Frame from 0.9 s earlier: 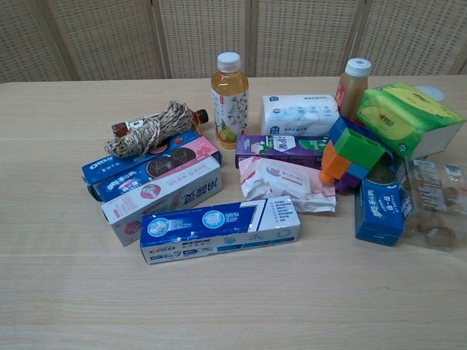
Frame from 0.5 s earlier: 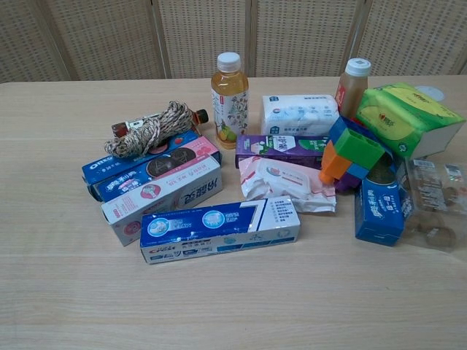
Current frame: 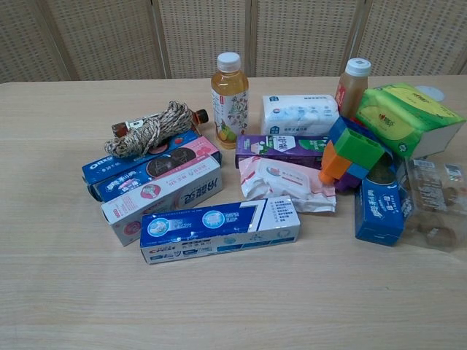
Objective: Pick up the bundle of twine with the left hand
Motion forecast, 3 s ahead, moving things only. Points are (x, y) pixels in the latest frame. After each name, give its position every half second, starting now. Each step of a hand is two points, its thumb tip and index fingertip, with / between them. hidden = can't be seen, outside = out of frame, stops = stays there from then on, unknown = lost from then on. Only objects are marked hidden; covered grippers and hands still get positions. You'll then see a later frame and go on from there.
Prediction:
bundle of twine: (150, 131) (150, 131) (150, 131) (143, 144) (120, 103) (106, 79) hidden
brown tea bottle with black cap: (158, 127) (158, 127) (158, 127) (157, 128) (151, 132) (147, 135) (147, 135)
left robot hand: outside (88, 147)/(104, 85) (144, 166)/(154, 114) (153, 143)/(150, 123) (130, 101)/(124, 78) (117, 76)/(109, 51) outside

